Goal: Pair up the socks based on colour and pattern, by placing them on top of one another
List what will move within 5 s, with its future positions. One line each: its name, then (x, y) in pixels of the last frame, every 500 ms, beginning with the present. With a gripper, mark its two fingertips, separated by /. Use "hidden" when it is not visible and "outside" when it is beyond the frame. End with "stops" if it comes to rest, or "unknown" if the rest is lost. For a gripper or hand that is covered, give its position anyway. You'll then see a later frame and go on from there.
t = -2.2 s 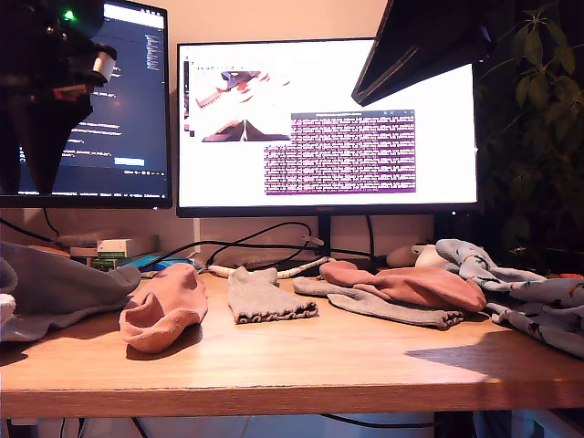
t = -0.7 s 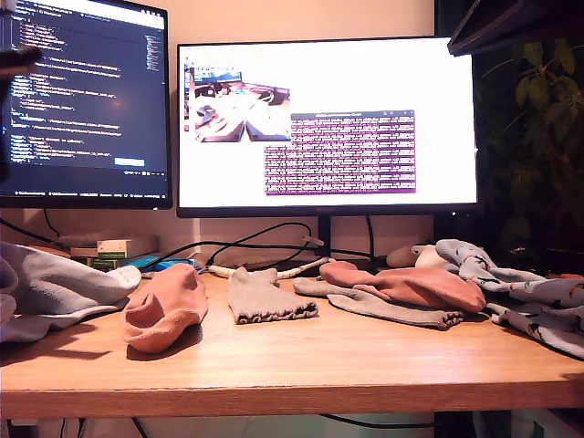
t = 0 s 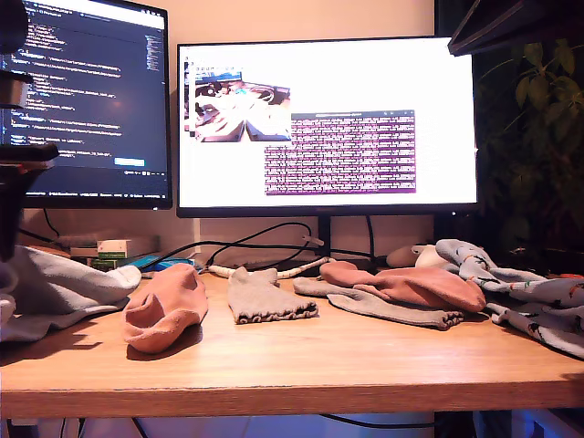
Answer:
grey sock: (60, 279) (62, 282) (62, 284) (62, 284) (61, 284) (59, 282) (65, 287) (73, 294) stops
left gripper: (0, 261)/(5, 261) outside outside outside outside outside outside (1, 306)/(18, 306) (5, 304)/(47, 307) (54, 249)/(90, 249) (144, 206)/(156, 205)
right gripper: (448, 47)/(453, 55) (447, 47)/(452, 54) (444, 45)/(449, 53) (442, 44)/(446, 52) (442, 44)/(446, 52) (442, 44)/(446, 52) (441, 43)/(445, 51) (440, 43)/(444, 50) (439, 41)/(444, 49) (441, 47)/(446, 53) (460, 128)/(466, 132)

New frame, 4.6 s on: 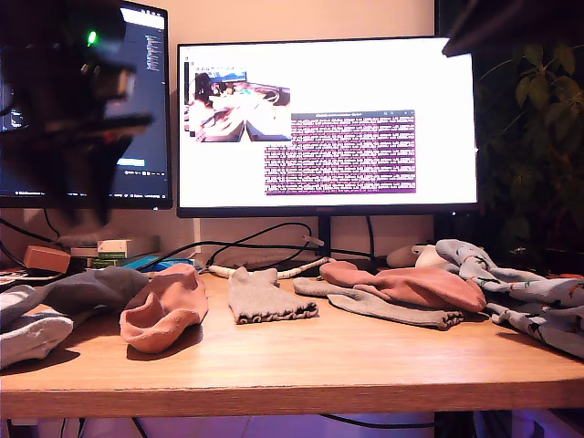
pink sock: (411, 286) (411, 286) (411, 286) (411, 286) (411, 286) (411, 286) (412, 283) (406, 259) (366, 206) (329, 139) (283, 116)
left gripper: (75, 225)/(104, 224) (173, 198)/(178, 196) (226, 164)/(233, 161) (190, 132)/(196, 128) (182, 135)/(189, 130) (184, 134)/(192, 127) (177, 139)/(185, 132) (169, 139)/(176, 133) (198, 120)/(207, 103) (231, 120)/(247, 77) (250, 96)/(261, 41)
right gripper: (443, 50)/(447, 56) (468, 162)/(474, 165) (419, 166)/(426, 171) (408, 190)/(423, 189) (422, 267)/(454, 270) (413, 265)/(439, 266) (416, 273)/(433, 272) (402, 238)/(412, 237) (354, 165)/(361, 165) (315, 79)/(323, 81) (272, 46)/(279, 50)

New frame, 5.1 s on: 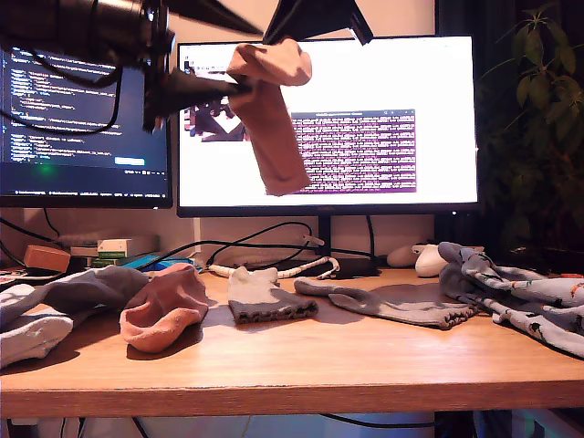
pink sock: (273, 113) (274, 106) (245, 131) (217, 155) (216, 157) (212, 158) (195, 154) (180, 163) (188, 205) (174, 241) (161, 261)
left gripper: (253, 89)/(263, 34) (257, 80)/(268, 36) (237, 90)/(249, 63) (217, 99)/(229, 90) (217, 101)/(228, 92) (212, 103)/(224, 94) (195, 103)/(207, 95) (182, 121)/(193, 114) (191, 170)/(201, 163) (164, 225)/(175, 219) (142, 258)/(156, 251)
right gripper: (263, 42)/(270, 47) (248, 35)/(256, 40) (291, 57)/(298, 61) (333, 78)/(339, 82) (334, 57)/(340, 61) (343, 60)/(348, 64) (392, 26)/(397, 32) (415, 21)/(421, 27) outside outside outside

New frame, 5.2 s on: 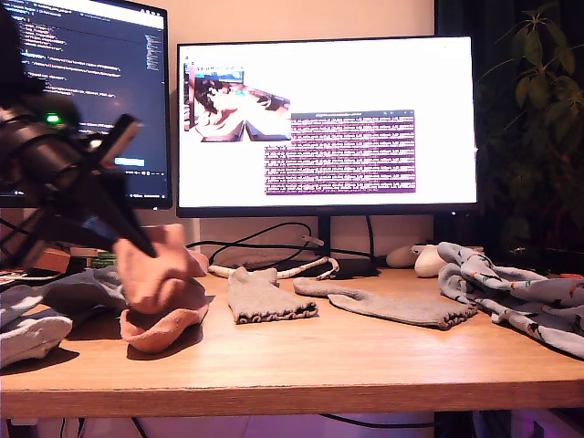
pink sock: (159, 266) (157, 278) (149, 282) (142, 286) (145, 288) (174, 293) (201, 297) (215, 300) (208, 306) (167, 306) (154, 303)
pink sock: (165, 313) (165, 314) (165, 314) (164, 315) (168, 314) (189, 312) (209, 309) (221, 310) (213, 314) (174, 319) (164, 319)
left gripper: (139, 265)/(156, 256) (113, 290)/(153, 270) (111, 275)/(140, 261) (109, 260)/(127, 251) (119, 263)/(126, 260) (148, 279)/(156, 276) (179, 290)/(187, 285) (203, 295)/(212, 291) (196, 313)/(207, 310) (158, 318)/(168, 315) (170, 290)/(179, 287)

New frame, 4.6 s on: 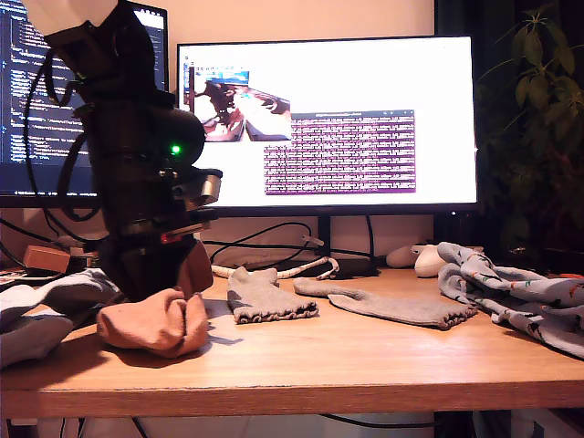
beige frilled sock: (392, 306) (392, 306) (392, 306) (392, 306) (392, 306) (392, 306) (397, 308) (380, 319) (369, 328) stops
left gripper: (149, 318)/(160, 316) (175, 283)/(183, 280) (196, 173)/(202, 172) (182, 142)/(187, 138) (176, 145)/(183, 139) stops
right gripper: outside outside (422, 9)/(428, 14) (384, 136)/(390, 141) (380, 186)/(387, 188) (415, 264)/(422, 266) (432, 304)/(441, 306) (403, 326)/(413, 327) (379, 336)/(389, 337) (328, 268)/(335, 270) (281, 219)/(307, 223)

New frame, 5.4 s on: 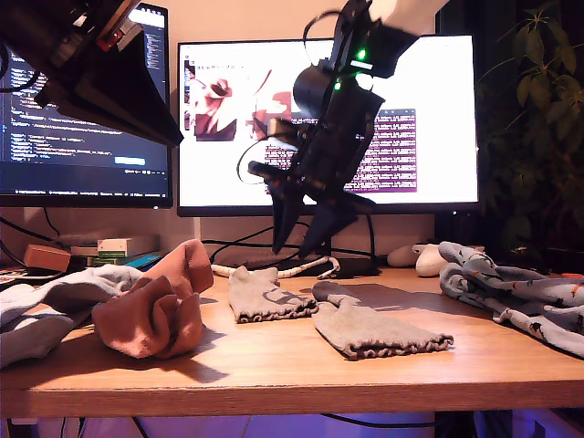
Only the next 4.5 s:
beige frilled sock: (265, 298) (265, 298) (257, 299) (255, 299) (264, 277) (276, 244) (291, 236) (315, 228) (339, 231) (365, 273)
right gripper: (276, 255)/(301, 258) (280, 286)/(307, 289) (276, 299)/(296, 298) (276, 307)/(289, 304) (280, 270)/(288, 268) (283, 213)/(290, 212) (298, 201)/(305, 200) (324, 190)/(332, 190) (347, 197)/(356, 196) (361, 213)/(377, 216)

